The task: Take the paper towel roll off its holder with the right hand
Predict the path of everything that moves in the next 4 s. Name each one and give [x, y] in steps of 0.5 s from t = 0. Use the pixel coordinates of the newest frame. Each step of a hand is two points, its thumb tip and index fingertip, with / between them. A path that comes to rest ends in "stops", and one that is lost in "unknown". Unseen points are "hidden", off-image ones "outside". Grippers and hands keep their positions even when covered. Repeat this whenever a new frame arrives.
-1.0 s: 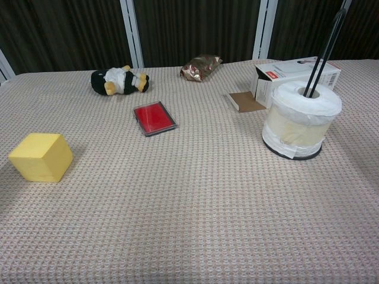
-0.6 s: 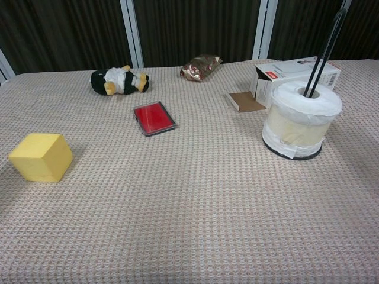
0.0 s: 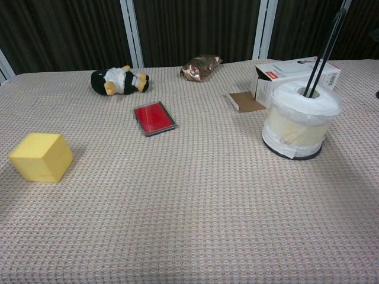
white paper towel roll: [300, 119] [300, 119] [292, 118] [288, 118] [306, 71] [339, 6] hidden [375, 156] [375, 167]
black wire towel holder: [307, 98] [307, 98] [299, 97] [296, 97] [291, 98] [282, 99] stops
right robot hand: [377, 95]/[372, 34] [316, 113]/[313, 64] [286, 124]/[289, 76] [279, 118]/[282, 81] [281, 103]/[284, 67] outside outside outside outside

